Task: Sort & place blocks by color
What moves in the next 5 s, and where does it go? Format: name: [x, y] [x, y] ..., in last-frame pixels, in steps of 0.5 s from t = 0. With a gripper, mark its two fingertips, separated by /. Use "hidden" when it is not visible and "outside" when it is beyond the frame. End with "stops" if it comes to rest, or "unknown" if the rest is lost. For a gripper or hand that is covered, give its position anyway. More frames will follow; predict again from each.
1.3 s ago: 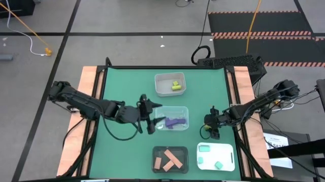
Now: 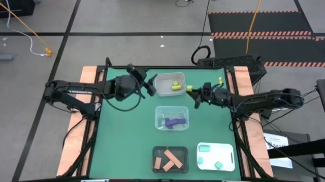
lime green block: [190, 88] [180, 77] [175, 74] [174, 74] [178, 82] stops
robot's left gripper: [151, 68]/[157, 74] [142, 59]/[148, 64] [140, 61]/[145, 65] [140, 62]/[145, 65] [138, 65]/[143, 68] [126, 63]/[131, 65] [109, 67]/[114, 70] [123, 75]/[127, 77] [124, 82]/[128, 83] stops
robot's right gripper: [186, 92]/[187, 91] [177, 81]/[177, 80] [171, 77]/[172, 76] [170, 77]/[172, 74] [172, 75]/[176, 70] [183, 77]/[187, 72] [192, 83]/[197, 77] [195, 84]/[199, 79] [198, 87]/[202, 83] stops

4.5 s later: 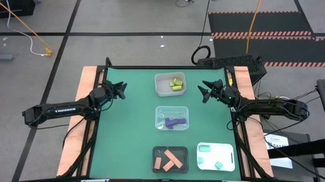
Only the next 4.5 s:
robot's left gripper: [124, 82]/[127, 84] [123, 81]/[126, 83] [115, 73]/[117, 74] [100, 66]/[104, 66] [91, 64]/[93, 63] stops
robot's right gripper: [198, 88]/[202, 83] [199, 87]/[203, 82] [207, 80]/[211, 75] [222, 70]/[227, 67] [236, 66]/[241, 63] stops

